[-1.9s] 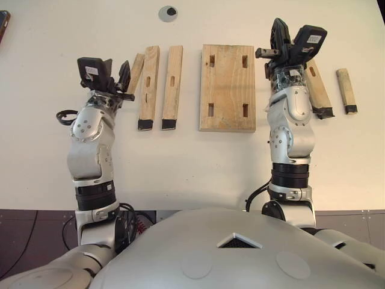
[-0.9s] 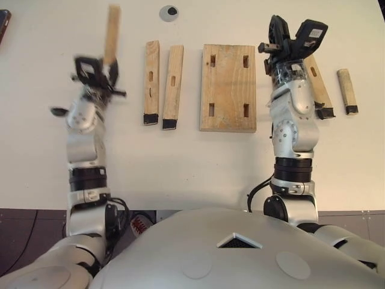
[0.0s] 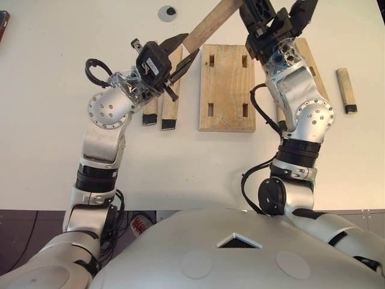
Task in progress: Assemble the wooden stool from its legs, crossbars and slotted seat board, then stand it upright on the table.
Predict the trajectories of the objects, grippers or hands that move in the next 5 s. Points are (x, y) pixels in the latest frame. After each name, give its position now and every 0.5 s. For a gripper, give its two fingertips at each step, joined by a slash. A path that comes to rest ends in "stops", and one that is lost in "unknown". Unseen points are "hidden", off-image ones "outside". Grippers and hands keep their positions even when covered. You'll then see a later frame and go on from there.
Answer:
long wooden crossbar: (217, 19) (215, 21) (347, 4) (343, 33) (337, 50) (331, 53) (330, 59) (327, 61) (328, 58) hidden (265, 1)
slotted wooden leg with black tip: (312, 78) (312, 78) (312, 78) (311, 77) (310, 78) (309, 79) (307, 81) (306, 81) (307, 76) (281, 31) (256, 9)
left gripper: (188, 34)/(199, 49) (188, 38)/(199, 52) (177, 26)/(192, 42) (164, 19)/(176, 30) (157, 15)/(168, 22) (157, 17)/(169, 24) (152, 24)/(164, 30) (148, 29)/(160, 34) (147, 25)/(160, 29) outside outside
right gripper: (235, 0)/(248, 0) (233, 0)/(245, 0) outside outside (355, 27)/(366, 29) (332, 42)/(345, 43) (305, 76)/(322, 73) (294, 95)/(316, 90) (301, 95)/(322, 93) (281, 54)/(299, 37) (268, 46)/(282, 16)

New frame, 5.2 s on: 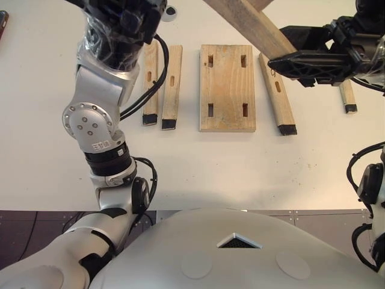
long wooden crossbar: (265, 1) hidden (232, 66) (237, 58) (242, 61) (239, 69) (245, 88) (244, 81) (242, 72) stops
slotted wooden leg with black tip: (247, 15) (232, 9) (188, 62) (193, 60) (197, 63) (196, 66) (205, 75) (203, 74) (203, 63) stops
wooden seat board with four slots: (227, 88) (227, 88) (227, 88) (227, 88) (227, 88) (227, 88) (226, 87) (227, 80) (224, 72) stops
left gripper: outside outside (196, 0)/(213, 7) (193, 0)/(209, 3) (198, 0)/(211, 8) (207, 11)/(215, 27) (234, 34)/(235, 65) (220, 44)/(225, 74) (192, 62)/(202, 90) outside outside
right gripper: (267, 63)/(279, 29) (256, 61)/(268, 29) (287, 51)/(295, 43) (291, 47)/(293, 44) (288, 51)/(290, 48) (283, 56)/(285, 53) (282, 59)/(283, 56) (282, 60)/(283, 57) (282, 60)/(283, 57) outside outside

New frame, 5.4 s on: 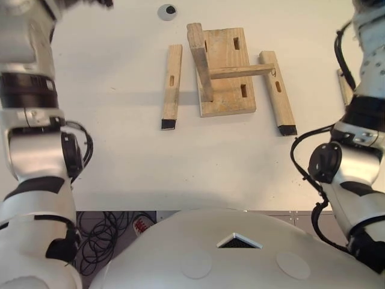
long wooden crossbar: (242, 72) (242, 72) (242, 72) (242, 72) (242, 72) (242, 73) (242, 75) (242, 75) (242, 75) (242, 75) (235, 75)
slotted wooden leg with black tip: (201, 63) (201, 63) (201, 63) (201, 63) (201, 63) (201, 64) (201, 65) (201, 65) (201, 65) (201, 65) (192, 65)
slotted wooden leg with black tip and pen stroke: hidden hidden (211, 4) (222, 2) (284, 26) (283, 39) (282, 53) (301, 45) (307, 50) (306, 50) (299, 53)
right gripper: outside outside outside outside (312, 4)/(322, 3) (309, 26)/(322, 15) (306, 48)/(322, 28) (320, 40)/(331, 13) (325, 46)/(328, 19) (323, 45)/(324, 20) (316, 48)/(316, 25)

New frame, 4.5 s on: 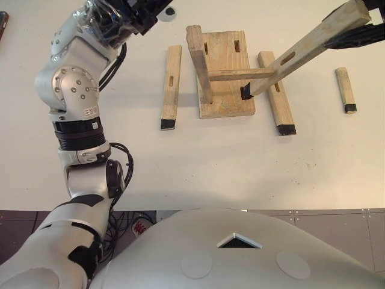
long wooden crossbar: (242, 75) (235, 75) (236, 71) (234, 72) (229, 76) (222, 83) (214, 90) (208, 94) (205, 94) (202, 93) (197, 92)
slotted wooden leg with black tip: (201, 65) (192, 65) (194, 63) (191, 66) (186, 71) (178, 80) (170, 89) (164, 95) (161, 96) (159, 97) (152, 97)
slotted wooden leg with black tip and pen stroke: (306, 50) (299, 53) (296, 49) (292, 50) (286, 53) (279, 58) (270, 63) (264, 66) (261, 67) (259, 67) (251, 67)
slotted wooden leg with black tip: (172, 87) (172, 87) (172, 87) (172, 87) (172, 87) (168, 89) (164, 91) (160, 93) (159, 94) (157, 95) (153, 95)
wooden seat board with four slots: (224, 74) (220, 75) (219, 72) (217, 74) (216, 78) (209, 83) (201, 89) (196, 93) (194, 94) (192, 94) (189, 94)
left gripper: outside outside outside outside (235, 0)/(251, 0) (230, 20)/(242, 27) (223, 44)/(231, 61) (221, 62)/(226, 83) (225, 70)/(230, 86) (229, 77)/(233, 90) (225, 78)/(229, 90)
right gripper: (323, 45)/(324, 20) (316, 48)/(316, 25) (313, 47)/(313, 21) (308, 49)/(307, 21) (302, 52)/(299, 25) (294, 57)/(290, 29) (285, 63)/(281, 33) (279, 67)/(274, 36) (275, 68)/(270, 37) (271, 69)/(266, 38) (262, 70)/(257, 39)

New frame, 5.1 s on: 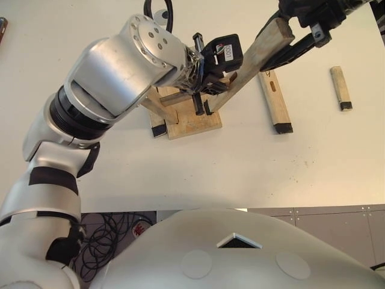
long wooden crossbar: (196, 92) (193, 92) (191, 93) (189, 93) (189, 93) (189, 93) (192, 95) (189, 95) (178, 92) (175, 89) (171, 87)
slotted wooden leg with black tip: (151, 97) (146, 95) (144, 93) (141, 91) (141, 91) (141, 91) (144, 91) (141, 88) (131, 81) (129, 80) (126, 79)
slotted wooden leg with black tip and pen stroke: (250, 67) (248, 70) (247, 70) (247, 69) (247, 69) (248, 69) (250, 71) (247, 78) (234, 82) (229, 80) (225, 77)
slotted wooden leg with black tip: (152, 95) (150, 95) (150, 94) (149, 94) (149, 94) (149, 94) (150, 94) (149, 94) (146, 95) (145, 95) (143, 95)
wooden seat board with four slots: (188, 93) (186, 92) (185, 90) (183, 89) (183, 89) (183, 89) (187, 90) (188, 90) (182, 88) (180, 86) (177, 85)
left gripper: (224, 78)/(228, 90) (223, 78)/(226, 90) (228, 72)/(232, 86) (235, 65)/(239, 82) (215, 16)/(222, 29) (181, 0)/(188, 1) (185, 0)/(193, 3) outside outside outside (194, 78)/(194, 99)
right gripper: (260, 70)/(256, 39) (249, 88)/(238, 52) (244, 90)/(231, 52) (242, 89)/(226, 49) (268, 48)/(266, 19) (291, 29)/(294, 14) (249, 67)/(245, 37) (237, 71)/(240, 46) (218, 81)/(225, 54) (214, 79)/(220, 53) (209, 78)/(215, 52)

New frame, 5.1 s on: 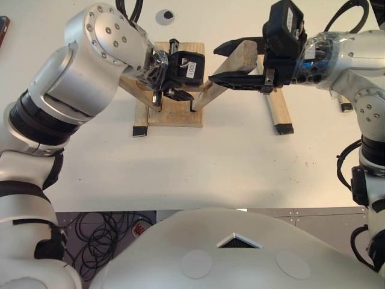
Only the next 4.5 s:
long wooden crossbar: (170, 86) (169, 83) (166, 82) (161, 84) (157, 87) (154, 87) (156, 83) (159, 79) (165, 78) (184, 79)
slotted wooden leg with black tip: (126, 79) (122, 78) (118, 79) (114, 81) (110, 84) (106, 83) (109, 77) (112, 70) (120, 71) (139, 68)
slotted wooden leg with black tip and pen stroke: (224, 76) (222, 72) (217, 68) (211, 69) (205, 72) (199, 71) (200, 69) (203, 67) (208, 64) (230, 65)
slotted wooden leg with black tip: (143, 95) (142, 95) (139, 95) (135, 96) (132, 97) (129, 96) (130, 96) (131, 95) (133, 93) hidden
wooden seat board with four slots: (177, 84) (176, 83) (173, 83) (169, 84) (164, 85) (162, 83) (163, 81) (165, 79) (172, 77) (188, 78)
left gripper: (194, 78)/(194, 99) (196, 74)/(197, 87) (192, 70)/(194, 81) (190, 74)/(191, 86) (187, 81)/(189, 93) (189, 46)/(192, 64) (148, 21)/(158, 31) (96, 0)/(114, 0) (106, 11)/(125, 17) (143, 12)/(156, 16)
right gripper: (208, 78)/(214, 52) (207, 74)/(210, 49) (203, 71)/(204, 46) (196, 75)/(196, 48) (190, 80)/(189, 52) (181, 79)/(182, 49) (181, 76)/(182, 48) (183, 72)/(184, 47) (182, 79)/(186, 34) (202, 41)/(206, 10)

